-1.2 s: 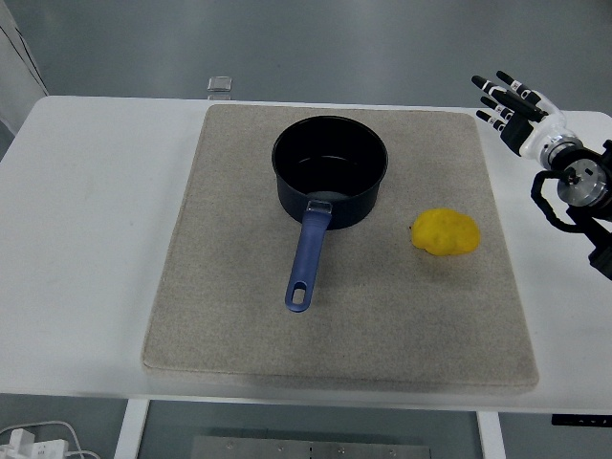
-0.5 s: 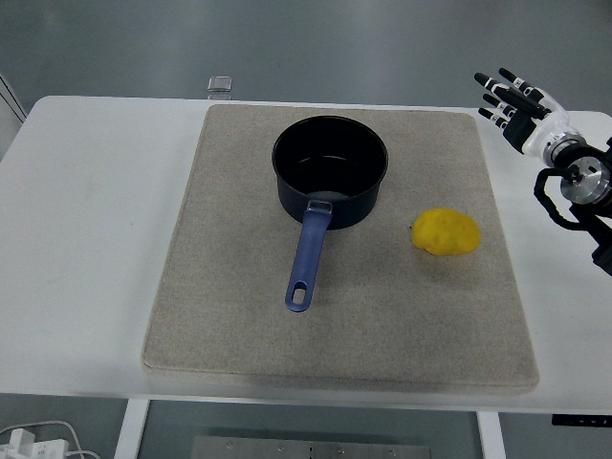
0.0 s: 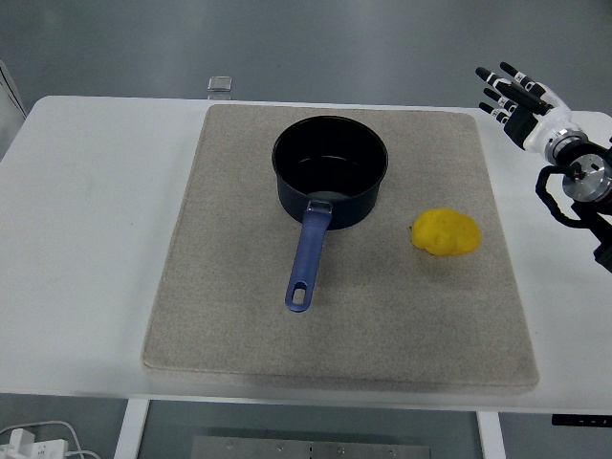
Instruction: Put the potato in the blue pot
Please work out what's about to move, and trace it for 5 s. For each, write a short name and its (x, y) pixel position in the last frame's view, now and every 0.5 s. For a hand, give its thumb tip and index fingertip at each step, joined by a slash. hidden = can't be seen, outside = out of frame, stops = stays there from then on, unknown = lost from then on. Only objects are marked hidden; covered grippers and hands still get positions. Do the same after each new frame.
yellow potato: (446, 232) (446, 232) (446, 232) (446, 232) (446, 232) (446, 232) (446, 232) (446, 232) (448, 224) (466, 174) (468, 115)
five-fingered robot hand: (477, 71)/(501, 65) (462, 70)/(488, 41) (461, 137)/(471, 77) (458, 216)/(450, 146) (453, 249)/(441, 180) (444, 257)/(430, 192) (437, 260)/(422, 200) (437, 257)/(421, 206) (439, 247)/(424, 200) (455, 197)/(442, 147) (455, 140)/(444, 87)

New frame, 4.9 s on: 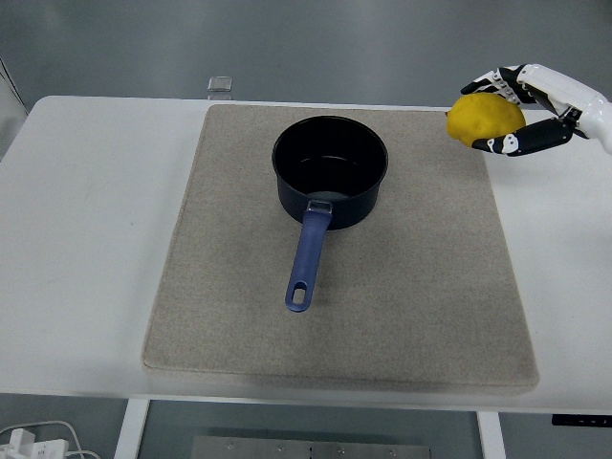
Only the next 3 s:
yellow potato: (486, 120) (418, 103) (339, 110) (330, 155) (328, 161) (320, 178) (326, 181)
five-fingered robot hand: (472, 144)/(462, 91) (405, 128)/(393, 77) (329, 133)/(314, 83) (321, 175)/(308, 128) (321, 177)/(308, 126) (325, 166)/(314, 98) (336, 123)/(337, 51)

